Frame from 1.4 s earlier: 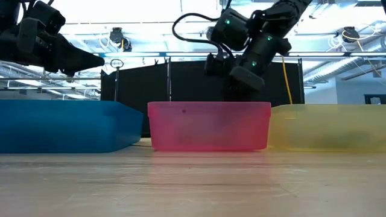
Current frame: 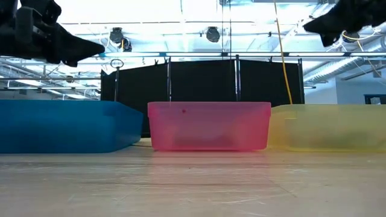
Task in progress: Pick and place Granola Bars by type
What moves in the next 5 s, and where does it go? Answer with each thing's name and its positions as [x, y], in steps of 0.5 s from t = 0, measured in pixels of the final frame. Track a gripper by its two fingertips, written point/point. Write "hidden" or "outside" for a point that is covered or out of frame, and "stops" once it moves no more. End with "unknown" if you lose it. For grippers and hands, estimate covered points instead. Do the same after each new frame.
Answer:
robot's left gripper: [105, 48]/[104, 47] [99, 37]/[99, 37] [91, 25]/[91, 25] [97, 24]/[97, 24] [97, 48]/[97, 48] [82, 39]/[82, 39] [78, 42]/[78, 42] [78, 44]/[78, 44] [80, 53]/[79, 52] stops
robot's right gripper: [299, 25]/[299, 25] [302, 26]/[302, 26] [310, 24]/[310, 24] [301, 32]/[301, 32] [301, 47]/[301, 47] [301, 48]/[301, 48] [301, 53]/[301, 53] [300, 56]/[300, 56] [298, 50]/[298, 50] stops

